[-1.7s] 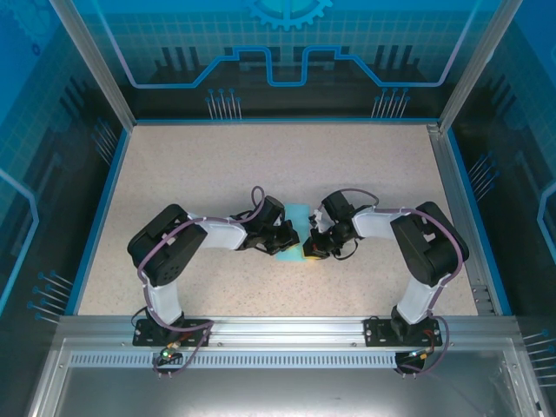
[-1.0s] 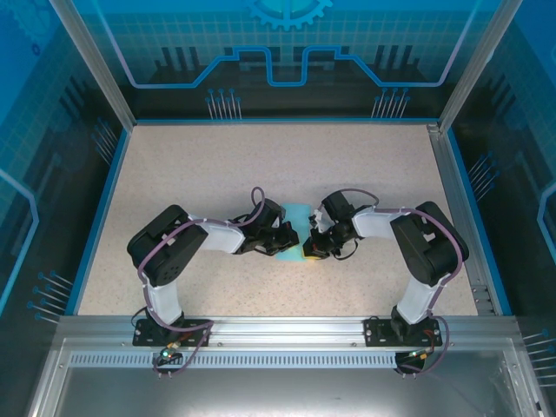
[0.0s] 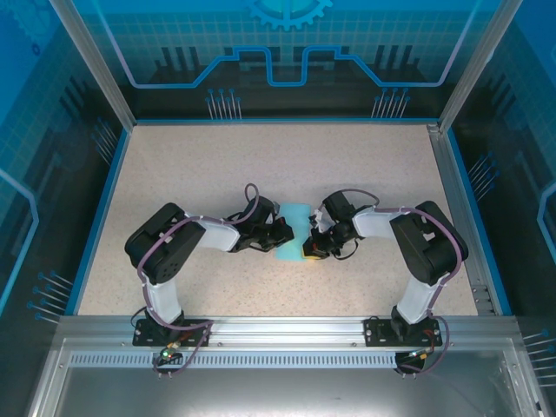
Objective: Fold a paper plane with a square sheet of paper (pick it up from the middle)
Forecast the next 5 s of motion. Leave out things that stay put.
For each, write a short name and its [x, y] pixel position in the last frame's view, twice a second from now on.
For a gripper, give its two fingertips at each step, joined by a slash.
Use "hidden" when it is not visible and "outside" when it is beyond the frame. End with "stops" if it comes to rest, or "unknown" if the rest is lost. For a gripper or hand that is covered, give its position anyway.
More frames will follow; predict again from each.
robot's left gripper: [291, 236]/[292, 236] [286, 232]/[286, 231] [280, 227]/[280, 227] [276, 216]/[276, 216] [289, 236]/[290, 236] stops
robot's right gripper: [304, 257]/[304, 257] [304, 257]/[304, 257] [304, 257]/[304, 257] [304, 257]/[304, 257] [304, 257]/[304, 257] [304, 249]/[304, 250] [296, 248]/[296, 248] [299, 251]/[300, 252] [308, 259]/[309, 259] [306, 250]/[308, 250] [294, 245]/[295, 246]

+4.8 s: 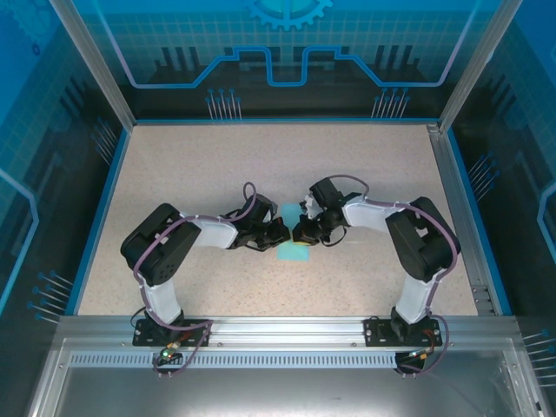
light blue folded paper: [294, 231] [294, 231] [294, 231] [294, 231] [295, 231] [295, 231] [295, 231] [294, 231] [312, 212] [324, 214] [314, 225]
robot's left gripper: [288, 238]/[289, 238] [288, 238]/[289, 238] [288, 238]/[289, 238] [289, 238]/[289, 237] [289, 236]/[290, 236] [289, 236]/[290, 236] [289, 237]/[289, 237] [289, 235]/[290, 235] [268, 210]/[270, 209] [234, 219]/[241, 215] [218, 224]/[226, 218]
robot's right gripper: [293, 242]/[295, 242] [295, 246]/[296, 247] [303, 258]/[305, 258] [312, 257]/[316, 259] [306, 240]/[312, 243] [304, 239]/[310, 242] [301, 236]/[307, 238] [302, 240]/[304, 241] [310, 227]/[311, 227] [345, 214]/[347, 214] [305, 236]/[307, 235]

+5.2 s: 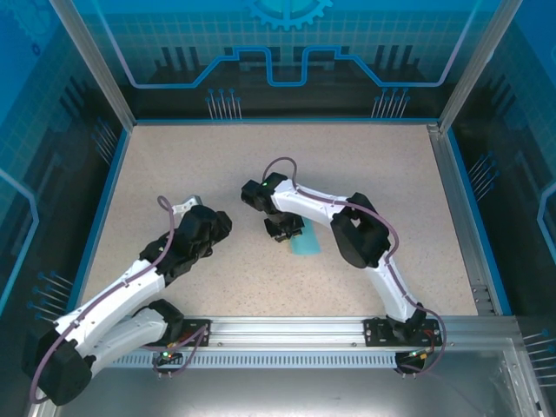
light blue folded paper: [301, 228] [297, 228] [296, 231] [292, 233] stops
robot's left gripper: [214, 225]/[224, 218] [250, 225]/[259, 221] [269, 226]/[277, 222] [274, 228]/[280, 224] [281, 230]/[286, 228] [281, 233]/[285, 231] [280, 236]/[284, 234] [280, 236]/[284, 234] [280, 236]/[284, 234] [280, 236]/[286, 233] [290, 243]/[304, 248]
robot's right gripper: [289, 239]/[295, 236] [302, 226]/[308, 227] [294, 240]/[297, 241] [289, 241]/[292, 243] [311, 236]/[316, 238] [306, 245]/[311, 248] [305, 246]/[311, 250] [303, 246]/[308, 249] [301, 243]/[305, 245] [300, 235]/[302, 237] [300, 234]/[301, 235]

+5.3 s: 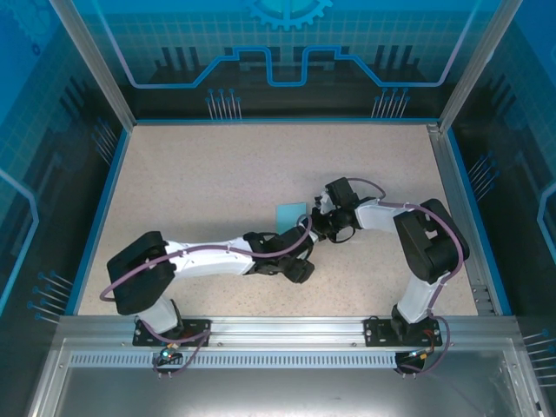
robot's left gripper: [291, 257]/[306, 269] [293, 253]/[306, 265] [297, 254]/[297, 254] [289, 249]/[289, 249] [289, 246]/[289, 246] [284, 245]/[285, 245] [283, 238]/[283, 238] [278, 239]/[278, 239] stops
robot's right gripper: [300, 233]/[301, 234] [300, 234]/[301, 235] [301, 235]/[303, 237] [306, 225]/[310, 227] [296, 219]/[298, 220] stops

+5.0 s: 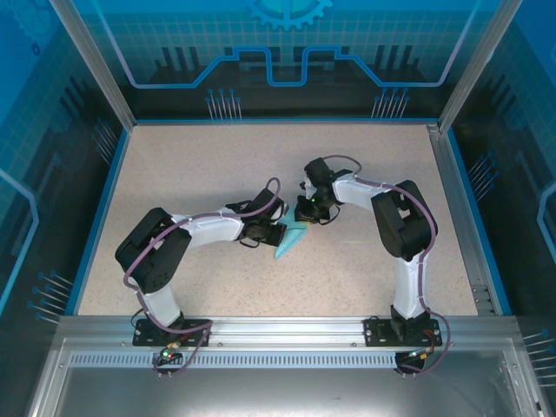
robot's right gripper: [298, 222]/[300, 222] [298, 222]/[300, 222] [298, 222]/[300, 222] [298, 222]/[300, 223] [298, 220]/[301, 220] [298, 219]/[301, 219] [298, 219]/[301, 219] [298, 219]/[301, 219] [298, 219]/[301, 219] [303, 216]/[306, 217] [293, 233]/[294, 233]

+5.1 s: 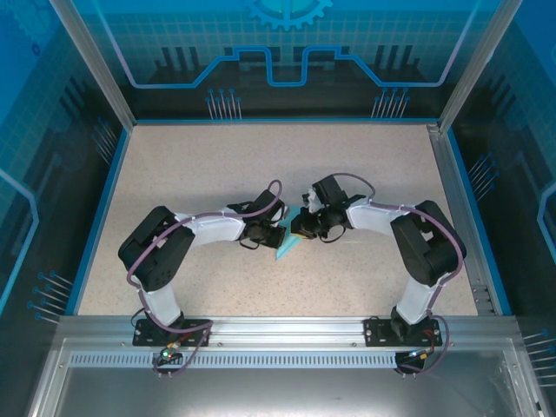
robot's right gripper: [291, 232]/[292, 233] [291, 239]/[293, 239] [294, 233]/[296, 234] [296, 223]/[298, 224] [297, 224]/[298, 224] [297, 216]/[299, 216] [300, 232]/[301, 233] [293, 241]/[294, 241] [295, 246]/[297, 247] [285, 250]/[286, 250] [287, 254]/[288, 254]

